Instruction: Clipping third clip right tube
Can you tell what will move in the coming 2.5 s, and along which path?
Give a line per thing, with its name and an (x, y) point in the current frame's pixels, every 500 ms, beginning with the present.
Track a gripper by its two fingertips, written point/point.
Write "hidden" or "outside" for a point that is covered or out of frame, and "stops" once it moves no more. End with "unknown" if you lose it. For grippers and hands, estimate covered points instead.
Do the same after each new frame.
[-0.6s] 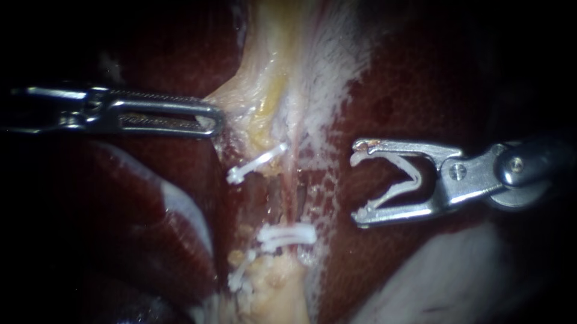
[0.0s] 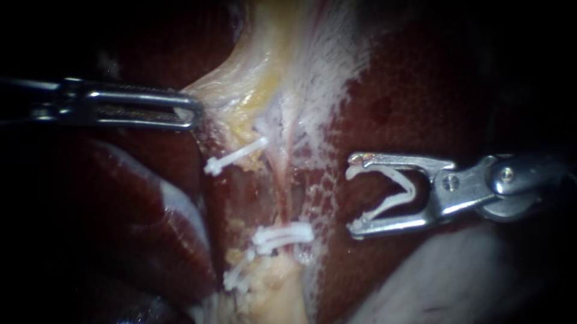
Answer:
white surgical clip: (382, 194) (335, 216) (300, 206) (279, 207) (272, 209) (268, 211)
gallbladder tissue with ducts: (257, 90) (236, 90) (235, 92) stops
left gripper: (200, 105)/(198, 121) (160, 98)/(159, 114) (159, 107)/(157, 124) (161, 111)/(159, 128) stops
right gripper: (349, 160)/(348, 230) (302, 190)/(303, 252) (275, 180)/(265, 238) (263, 180)/(243, 239) (252, 189)/(235, 233) (241, 199)/(229, 224)

